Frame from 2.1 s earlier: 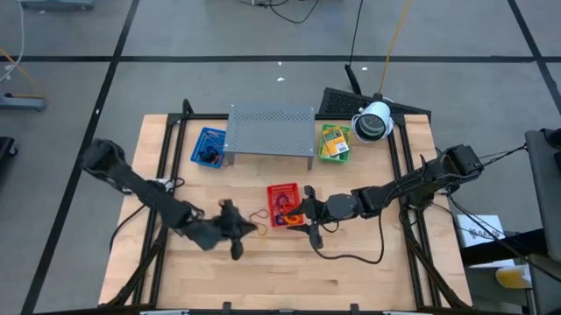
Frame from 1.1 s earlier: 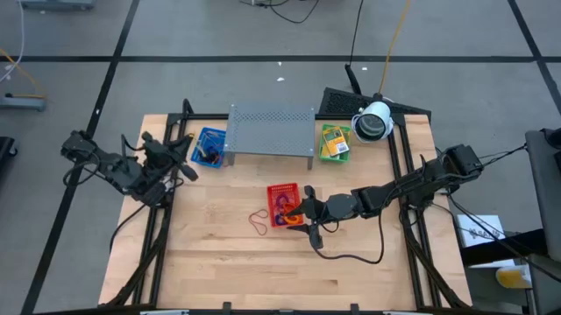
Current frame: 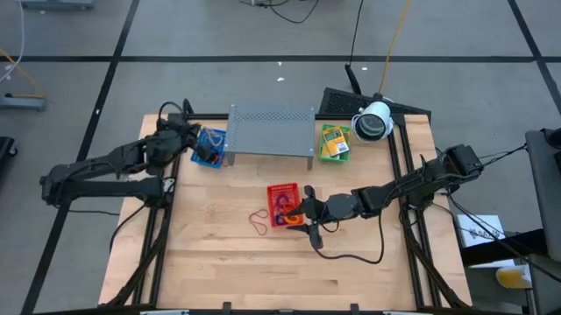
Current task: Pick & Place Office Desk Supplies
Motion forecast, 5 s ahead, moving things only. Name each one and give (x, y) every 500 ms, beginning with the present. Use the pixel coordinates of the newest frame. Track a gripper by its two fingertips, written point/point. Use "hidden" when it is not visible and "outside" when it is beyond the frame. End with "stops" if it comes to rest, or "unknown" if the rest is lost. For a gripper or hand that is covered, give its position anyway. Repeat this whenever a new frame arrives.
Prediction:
robot's left gripper: (201, 124)/(201, 124) (201, 123)/(205, 125) (213, 141)/(220, 147) (233, 203)/(233, 209) (231, 211)/(230, 219) (233, 203)/(233, 216) (242, 206)/(242, 219) (250, 209)/(251, 223) (256, 217)/(256, 230) (256, 225)/(256, 226) (261, 219)/(261, 219)
robot's right gripper: (287, 227)/(286, 216) (287, 227)/(286, 216) (287, 227)/(286, 216) (288, 227)/(287, 217) (292, 227)/(291, 217) (293, 220)/(294, 211) (291, 217)/(292, 207) stops

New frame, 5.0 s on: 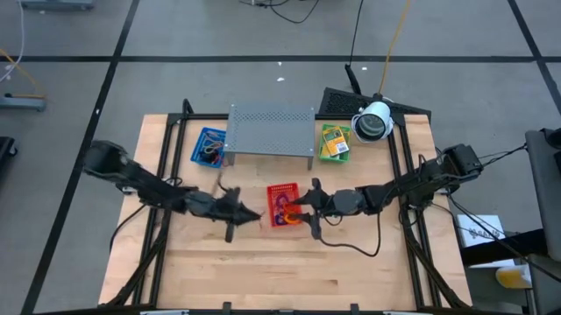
red rubber band: (261, 219) (218, 155) (215, 155) (213, 155) (213, 155) (213, 154) hidden hidden hidden hidden (210, 155)
robot's left gripper: (261, 219)/(261, 219) (221, 156)/(221, 156) (208, 149)/(209, 149) (203, 143)/(204, 144) (208, 140)/(212, 144) (208, 141)/(214, 146) (216, 145)/(221, 149) (216, 147)/(217, 147) (216, 137)/(216, 137) (212, 129)/(212, 129) (207, 121)/(207, 121)
robot's right gripper: (289, 214)/(289, 204) (288, 199)/(289, 189) (287, 179)/(290, 170) (288, 163)/(291, 154) (289, 154)/(292, 145) (289, 164)/(291, 156) stops

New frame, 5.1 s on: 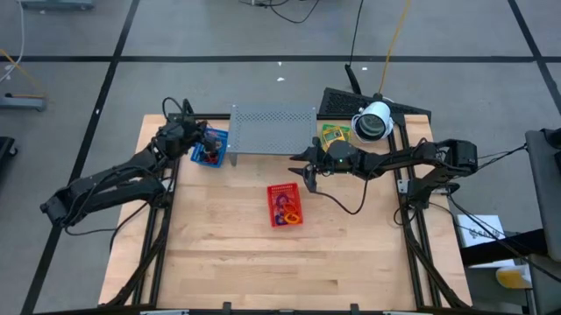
robot's left gripper: (207, 121)/(207, 121) (206, 126)/(207, 126) (209, 129)/(213, 130) (207, 142)/(214, 144) (213, 146)/(219, 149) (233, 175)/(232, 180) (216, 209)/(205, 218) (248, 197)/(244, 209) (256, 205)/(255, 215) (272, 221)/(271, 231) (270, 215)/(268, 225)
robot's right gripper: (288, 168)/(290, 159) (288, 168)/(290, 159) (288, 169)/(289, 160) (288, 170)/(289, 161) (289, 193)/(286, 183) (294, 221)/(293, 209) (293, 234)/(291, 221) (295, 218)/(294, 206) (308, 221)/(306, 211) (307, 216)/(306, 206) (334, 180)/(336, 170)

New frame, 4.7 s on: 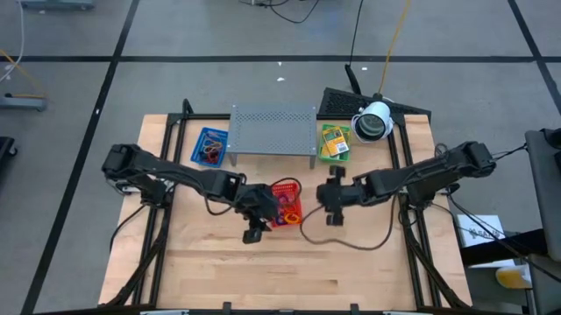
robot's left gripper: (272, 221)/(271, 230) (267, 210)/(265, 220) (260, 199)/(259, 210) (260, 199)/(259, 209) (260, 198)/(259, 209) (259, 199)/(258, 209) (259, 199)/(258, 209) (259, 199)/(258, 209) (259, 199)/(259, 209) (260, 192)/(260, 203) (261, 191)/(261, 202)
robot's right gripper: (318, 203)/(319, 192) (332, 170)/(334, 161) (334, 168)/(335, 160) (339, 173)/(342, 165) (328, 168)/(330, 160) (332, 162)/(334, 154) (335, 171)/(338, 164) (336, 172)/(338, 165) (335, 167)/(335, 167) (330, 161)/(330, 161) (330, 156)/(330, 156)

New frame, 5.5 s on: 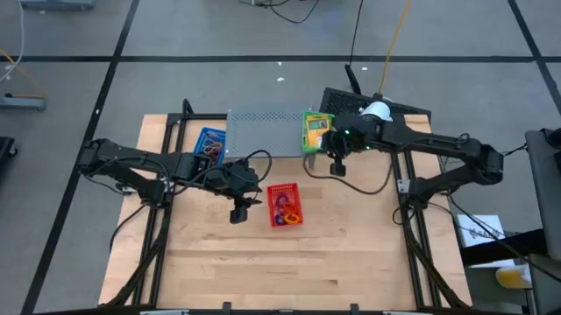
green basket with yellow boxes: (318, 133) (309, 133) (306, 133) (305, 133) (303, 134) (302, 133) (301, 133) (300, 132) (300, 128) stops
robot's right gripper: (319, 151)/(319, 151) (311, 152)/(311, 152) (309, 152)/(309, 152) (307, 152)/(307, 152) (305, 151)/(305, 151) (303, 151)/(303, 149) (302, 150)/(302, 144) (302, 151)/(302, 145) (304, 146)/(304, 143) stops

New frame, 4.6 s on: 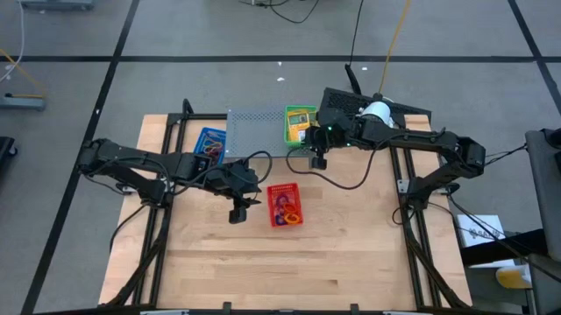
robot's left gripper: (261, 191)/(261, 202) (261, 191)/(261, 202) (261, 191)/(261, 202) (264, 191)/(264, 201) (245, 186)/(246, 196) (195, 161)/(198, 171) (201, 157)/(203, 166) (201, 157)/(202, 165) (198, 157)/(198, 165) (199, 161)/(199, 169) (201, 164)/(201, 172)
robot's right gripper: (302, 143)/(302, 143) (302, 145)/(302, 143) (300, 145)/(301, 140) (300, 153)/(301, 141) (297, 209)/(294, 195) (292, 219)/(290, 206) stops

